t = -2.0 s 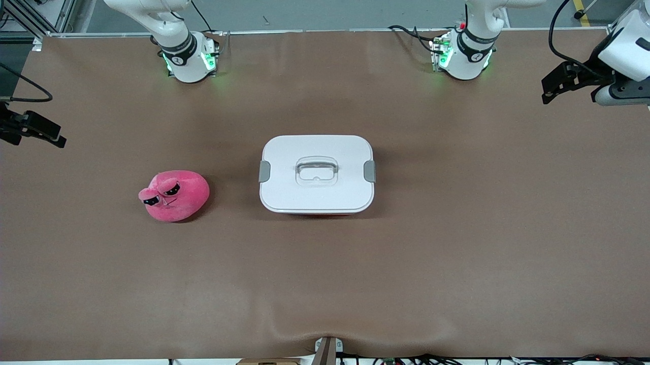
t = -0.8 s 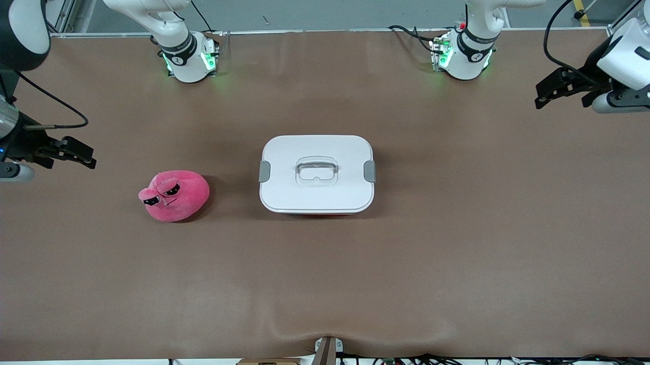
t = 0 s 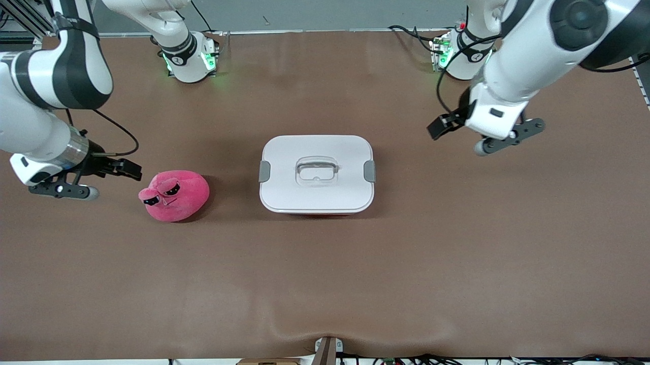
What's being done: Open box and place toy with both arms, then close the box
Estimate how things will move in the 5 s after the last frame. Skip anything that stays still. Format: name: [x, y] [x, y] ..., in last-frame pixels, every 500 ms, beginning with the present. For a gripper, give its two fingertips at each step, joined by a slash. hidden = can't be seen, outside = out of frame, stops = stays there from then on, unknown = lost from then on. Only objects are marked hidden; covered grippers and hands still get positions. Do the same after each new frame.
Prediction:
pink plush toy: [175, 196] [175, 196] [175, 196] [175, 196] [176, 197] [176, 197] [173, 192] [168, 189] [162, 189] [174, 180] [197, 174]
robot's left gripper: [432, 137]/[466, 123] [385, 148]/[411, 127] [352, 159]/[367, 131] [332, 161]/[336, 139] [323, 166]/[324, 147] [317, 169]/[318, 154] [317, 171]/[318, 157] [317, 171]/[317, 160] [317, 170]/[317, 164] [317, 168]/[317, 167] [314, 171]/[314, 169]
robot's right gripper: [106, 174]/[139, 177] [136, 178]/[164, 184] [148, 180]/[168, 185] [158, 182]/[171, 185] [164, 185]/[166, 185] [155, 183]/[156, 183] [146, 176]/[148, 176] [141, 175]/[143, 175] [134, 171]/[136, 170] [148, 163]/[149, 162] [181, 152]/[182, 151]

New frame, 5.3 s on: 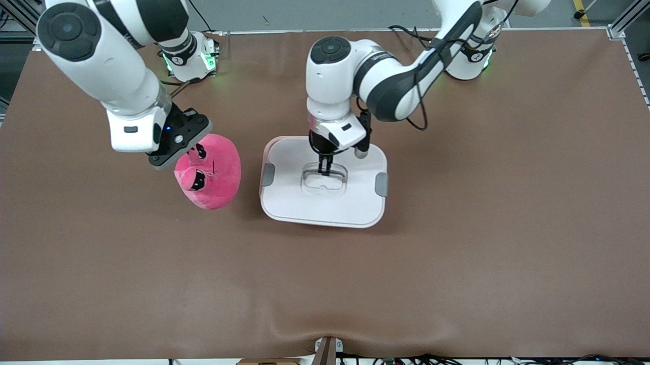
pink plush toy: [208, 171] [227, 168] [247, 165] [266, 162] [278, 164] [295, 169] [314, 175] [327, 180] [328, 180] [328, 180] hidden
white box lid with grey handle: [324, 181] [377, 181] [429, 181] [480, 181] [481, 180] [479, 179] [478, 179] [467, 176] [430, 169] [386, 169] [356, 177]
robot's left gripper: [325, 175]/[326, 173] [384, 183]/[385, 181] [443, 187]/[444, 185] [487, 183]/[489, 181] [488, 181]/[489, 179] [487, 181]/[488, 179] [485, 180]/[487, 179] [481, 179]/[483, 178] [437, 168]/[439, 166] [376, 166]/[377, 164] [341, 173]/[342, 171]
robot's right gripper: [189, 149]/[190, 148] [206, 144]/[208, 142] [238, 131]/[239, 129] [254, 135]/[255, 133] [269, 139]/[270, 137] [274, 140]/[275, 138] [268, 148]/[279, 131] [248, 160]/[270, 133] [182, 166]/[213, 141] [105, 171]/[144, 152] [67, 164]/[108, 150]

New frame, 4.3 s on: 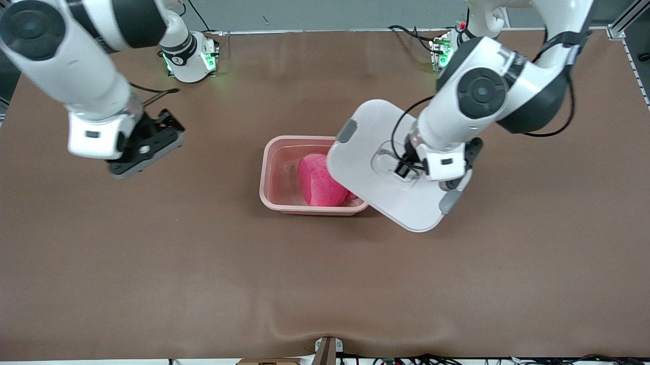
white box lid with grey handle: [399, 165] [368, 173] [338, 181] [325, 181] [320, 178] [317, 175] stops
robot's left gripper: [400, 164]/[401, 162] [354, 170]/[355, 168] [333, 177]/[334, 175] [327, 176]/[327, 174] [321, 171]/[321, 170] [317, 168]/[317, 166] stops
robot's right gripper: [137, 167]/[173, 145] [78, 170]/[119, 153] [48, 147]/[91, 141] [29, 141]/[71, 142] [32, 139]/[73, 142] [32, 139]/[73, 142] [34, 139]/[75, 142] [35, 139]/[76, 142] [36, 139]/[76, 142] [35, 140]/[76, 143] [31, 140]/[72, 145]

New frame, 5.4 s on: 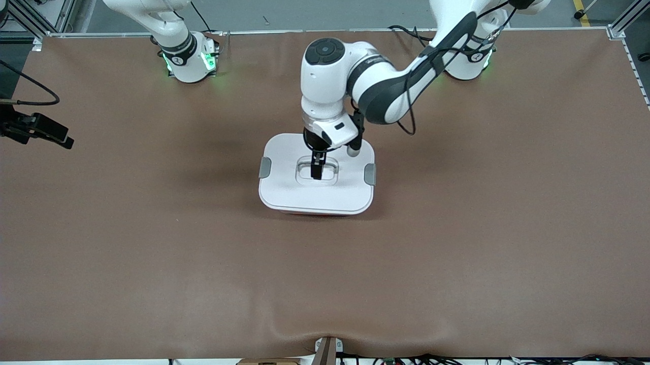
robot's left gripper: [317, 178]/[320, 157] [368, 190]/[378, 159] [429, 184]/[449, 155] [483, 167]/[513, 144] [508, 153]/[545, 139] [528, 137]/[568, 128] [550, 113]/[594, 109] [546, 117]/[590, 113] [548, 121]/[592, 117] [548, 121]/[592, 119] [544, 120]/[588, 120]
robot's right gripper: [29, 140]/[70, 145] [30, 138]/[71, 143] [29, 138]/[70, 142] [22, 138]/[63, 143] [24, 138]/[66, 141] [28, 133]/[69, 135] [26, 133]/[67, 135] [22, 132]/[64, 134] [17, 131]/[59, 134] stops

